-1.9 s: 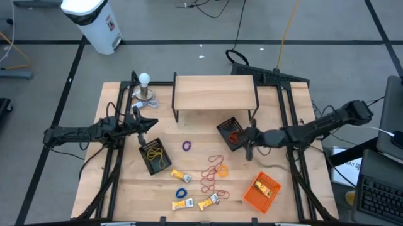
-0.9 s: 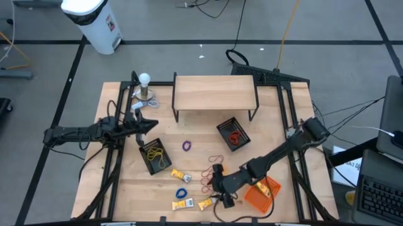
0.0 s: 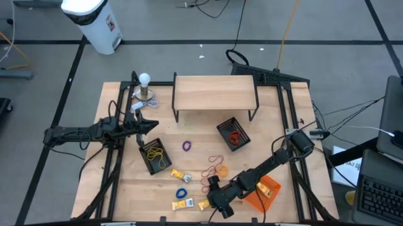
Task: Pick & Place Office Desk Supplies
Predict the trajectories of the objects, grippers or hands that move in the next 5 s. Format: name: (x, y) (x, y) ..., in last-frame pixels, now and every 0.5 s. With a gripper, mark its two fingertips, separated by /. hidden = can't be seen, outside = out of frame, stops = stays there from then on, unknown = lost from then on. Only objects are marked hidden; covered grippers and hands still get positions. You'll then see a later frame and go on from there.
yellow snack bar: (208, 202) (208, 200) (208, 199) (224, 177) (240, 161) (253, 147) (251, 149) (248, 171) (257, 187) (262, 188) (262, 189)
robot's left gripper: (159, 122)/(159, 123) (159, 122)/(159, 123) (159, 122)/(159, 123) (158, 120)/(158, 121) (153, 111)/(153, 112) (156, 114)/(156, 115) stops
robot's right gripper: (210, 208)/(206, 197) (208, 205)/(206, 200) (208, 203)/(206, 198) (225, 177)/(223, 172) (248, 154)/(246, 150) (253, 150)/(251, 146) (250, 149)/(248, 146) (250, 178)/(250, 176) (260, 190)/(262, 188) (264, 191)/(266, 189) (265, 190)/(267, 185)

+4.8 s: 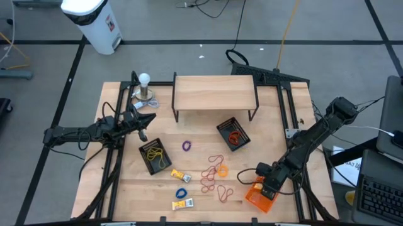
robot's left gripper: (156, 114)/(156, 115) (156, 114)/(156, 115) (156, 114)/(156, 115) (156, 114)/(156, 115) (156, 114)/(156, 115) (156, 115)/(157, 116) (157, 117)/(158, 118) (160, 122)/(160, 123) (160, 122)/(161, 123) (159, 118)/(160, 119) (182, 126)/(182, 126)
robot's right gripper: (264, 191)/(266, 188) (264, 194)/(267, 186) (261, 180)/(262, 173) (255, 145)/(256, 139) (248, 149)/(248, 148) (247, 136)/(247, 136) (249, 129)/(249, 129) (250, 122)/(250, 122) (253, 125)/(253, 125) (248, 123)/(248, 123) (250, 121)/(250, 120)

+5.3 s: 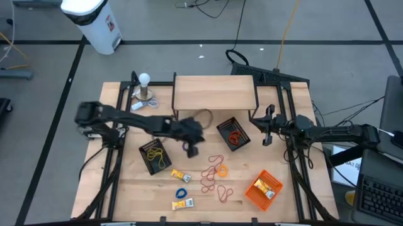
red rubber band: (216, 163) (216, 163) (216, 163) (216, 162) (213, 156) (191, 143) (170, 140) (157, 149) (158, 152) (157, 153) (156, 155)
robot's left gripper: (205, 140)/(205, 141) (212, 152)/(212, 160) (211, 153)/(211, 159) (209, 158)/(209, 158) (212, 149)/(212, 149) (194, 140)/(194, 140) (163, 134)/(163, 134) (152, 147)/(152, 147) (147, 153)/(147, 153) (143, 148)/(143, 148) (148, 153)/(148, 153)

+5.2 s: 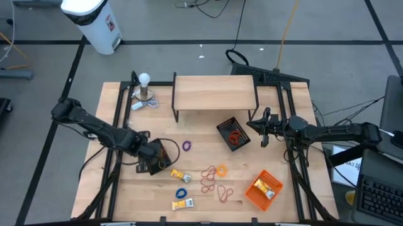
robot's left gripper: (149, 154)/(149, 154) (148, 155)/(148, 155) (148, 154)/(148, 154) (147, 153)/(147, 156) (144, 152)/(144, 162) (158, 145)/(156, 155) (158, 125)/(159, 128) (155, 128)/(155, 128) (157, 131)/(157, 131) stops
robot's right gripper: (247, 124)/(247, 123) (247, 124)/(247, 123) (247, 123)/(247, 123) (247, 123)/(247, 123) (247, 124)/(247, 123) (247, 124)/(247, 123) (247, 124)/(247, 124) (247, 124)/(247, 124) (247, 123)/(247, 123) (246, 123)/(246, 123) (238, 125)/(238, 125)

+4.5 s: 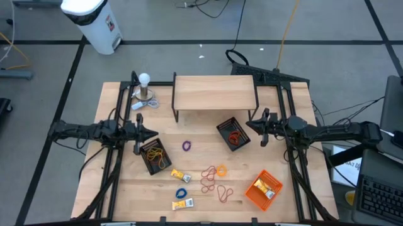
orange hair tie: (222, 171) (222, 171) (222, 171) (222, 171) (222, 171) (222, 171) (223, 168) (230, 156) (240, 143) (251, 132) (248, 131)
robot's right gripper: (246, 123)/(246, 123) (238, 125)/(238, 125) (220, 146)/(220, 146) (220, 175)/(219, 167) (218, 171)/(218, 164) (221, 168)/(221, 162) (221, 167)/(221, 165) (217, 160)/(217, 160) (241, 136)/(241, 136) (252, 128)/(252, 127) (251, 123)/(251, 123)

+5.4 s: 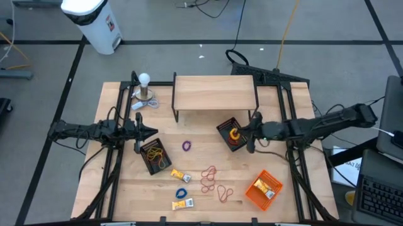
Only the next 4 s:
robot's left gripper: (158, 131)/(158, 132) (158, 131)/(158, 132) (158, 131)/(158, 132) (158, 131)/(158, 132) (158, 131)/(158, 132) (158, 131)/(158, 132) (157, 129)/(157, 130) (168, 136)/(168, 137) (172, 168)/(172, 170)
robot's right gripper: (237, 128)/(237, 128) (235, 132)/(235, 132) (234, 134)/(236, 131) (233, 126)/(235, 120) (247, 119)/(247, 119) (253, 120)/(253, 120) stops

